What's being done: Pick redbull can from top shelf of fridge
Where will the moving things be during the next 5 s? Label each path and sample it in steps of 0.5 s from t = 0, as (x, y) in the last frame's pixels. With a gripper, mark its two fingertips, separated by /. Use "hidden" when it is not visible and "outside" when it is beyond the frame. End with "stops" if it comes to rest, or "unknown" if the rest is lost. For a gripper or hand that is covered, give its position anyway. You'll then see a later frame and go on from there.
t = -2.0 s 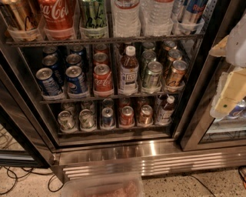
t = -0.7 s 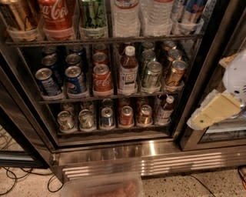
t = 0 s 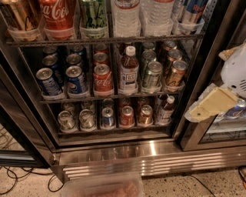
robot gripper with yellow fingers: (187, 117)/(220, 55) (178, 123)/(223, 63) (170, 136)/(228, 83) (167, 132)/(229, 87) (166, 129)/(229, 95) (166, 116)/(230, 98) (169, 99)/(234, 96) (183, 94)/(218, 93) (198, 93)/(204, 92) (187, 87)/(193, 86) (182, 79)/(187, 78)

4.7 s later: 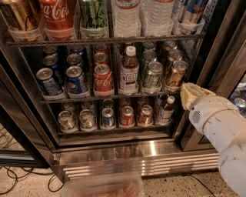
robot gripper with yellow fingers: (184, 85)/(189, 84) (181, 77)/(186, 76) (179, 69)/(184, 68) (178, 62)/(183, 61) (182, 55)/(188, 53) (186, 47)/(191, 46) (188, 41)/(193, 40) (188, 35)/(194, 34) (188, 30)/(194, 29) (183, 24)/(200, 21) (178, 18)/(207, 12)

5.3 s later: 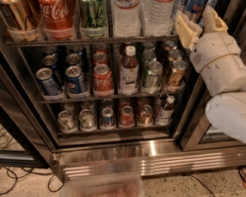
blue and silver Red Bull can: (193, 10) (194, 10) (194, 10) (194, 10) (194, 10) hidden hidden hidden hidden (198, 2) (194, 7)
robot gripper with yellow fingers: (179, 13)/(208, 7) (179, 11)/(209, 5) (178, 7)/(210, 2) (180, 5)/(209, 1) (182, 3)/(208, 0) (182, 1)/(208, 0) (184, 0)/(212, 0) (186, 0)/(215, 0) (185, 0)/(213, 0) (184, 0)/(212, 0) (179, 5)/(207, 2)

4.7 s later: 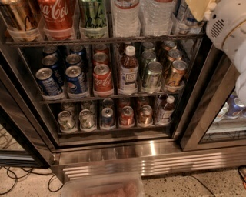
blue and silver Red Bull can: (198, 2) (191, 10) (184, 17) (176, 25) (168, 32) (159, 40) (148, 59) (133, 80) (114, 93) (107, 98) (109, 97)
robot gripper with yellow fingers: (184, 0)/(211, 0) (177, 7)/(205, 2) (170, 14)/(198, 5) (162, 22)/(190, 9) (154, 33)/(181, 18) (145, 44)/(171, 27) (134, 65)/(159, 46) (119, 88)/(144, 66) (100, 101)/(125, 79) (94, 104)/(117, 83) (97, 105)/(119, 83)

